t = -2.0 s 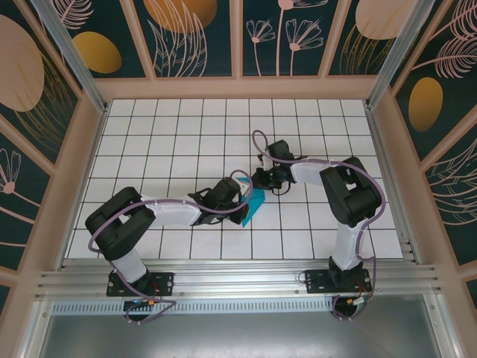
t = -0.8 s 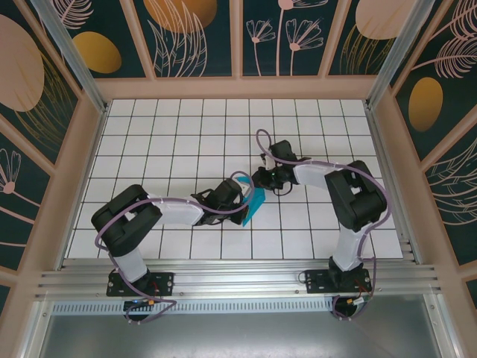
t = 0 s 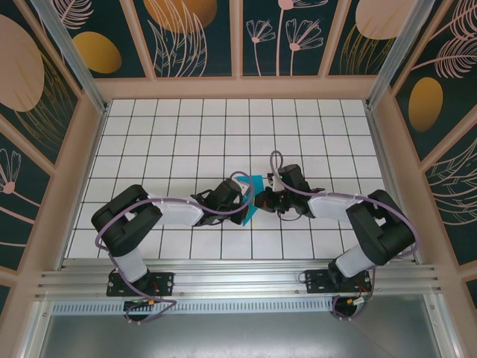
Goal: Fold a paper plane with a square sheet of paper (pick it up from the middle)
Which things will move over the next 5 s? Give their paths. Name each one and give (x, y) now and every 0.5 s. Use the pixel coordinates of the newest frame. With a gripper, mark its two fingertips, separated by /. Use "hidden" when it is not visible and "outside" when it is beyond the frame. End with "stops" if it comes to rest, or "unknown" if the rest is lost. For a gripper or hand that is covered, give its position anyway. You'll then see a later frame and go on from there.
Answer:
robot's left gripper: (245, 210)/(245, 210) (245, 210)/(245, 210) (244, 210)/(245, 210) (244, 209)/(244, 209) (244, 209)/(244, 209) (244, 209)/(244, 209) (244, 209)/(244, 209) (244, 209)/(244, 209) (233, 201)/(241, 204) (249, 202)/(251, 202) (250, 215)/(252, 215)
robot's right gripper: (253, 203)/(253, 203) (253, 207)/(253, 207) (254, 202)/(255, 202) (258, 201)/(258, 201) (260, 198)/(260, 199) (262, 192)/(262, 192) (264, 194)/(265, 194) (252, 199)/(252, 199) stops

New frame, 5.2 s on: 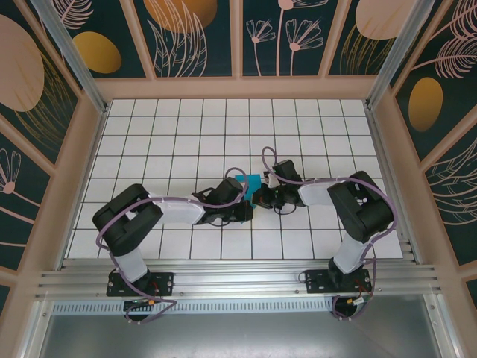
robot's left gripper: (250, 214)/(252, 214) (248, 215)/(250, 215) (249, 219)/(251, 219) (246, 225)/(248, 225) (251, 210)/(254, 209) (251, 213)/(253, 213) (247, 220)/(249, 219) (241, 226)/(243, 225) (242, 202)/(244, 201) stops

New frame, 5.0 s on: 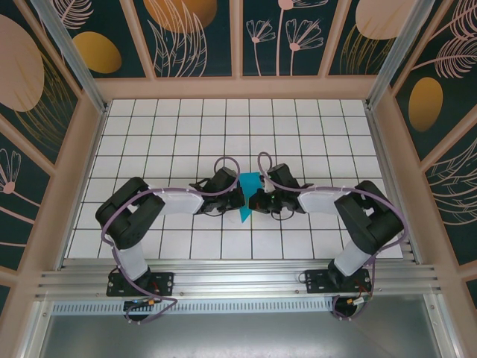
robot's right gripper: (249, 206)/(250, 206) (250, 209)/(250, 209) (247, 214)/(247, 214) (243, 214)/(244, 214) (244, 217)/(244, 217) (241, 218)/(241, 218) (244, 214)/(244, 214) (251, 202)/(251, 203) (255, 202)/(256, 202) (266, 186)/(273, 190) (258, 193)/(265, 197)

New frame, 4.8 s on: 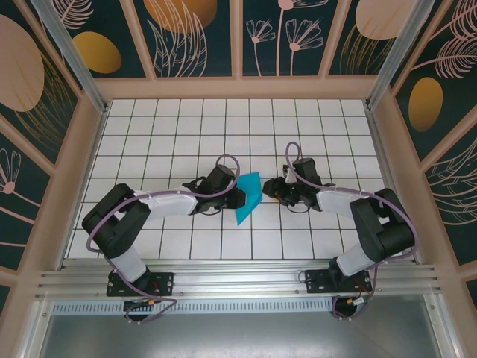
robot's left gripper: (238, 199)/(243, 199) (234, 193)/(240, 193) (230, 199)/(238, 198) (239, 206)/(249, 207) (238, 206)/(250, 209) (239, 208)/(250, 211) (237, 207)/(246, 210) (235, 205)/(246, 208) (236, 204)/(247, 207) (235, 205)/(245, 208) (238, 205)/(243, 207)
robot's right gripper: (262, 190)/(269, 194) (251, 193)/(258, 197) (249, 195)/(253, 196) (249, 194)/(251, 194) (255, 193)/(255, 193) stops

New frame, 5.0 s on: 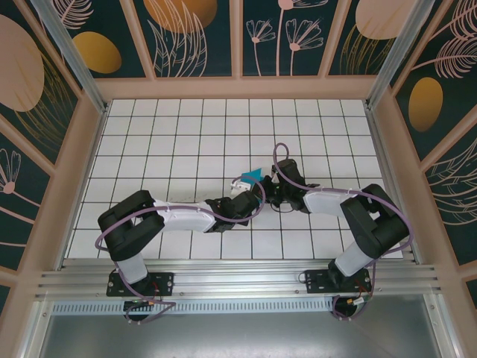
robot's left gripper: (238, 205)/(243, 207) (239, 207)/(240, 207) (238, 209)/(238, 209) stops
robot's right gripper: (252, 191)/(253, 191) (251, 189)/(257, 194) (258, 178)/(267, 183) (249, 191)/(252, 192) (240, 192)/(243, 194) stops

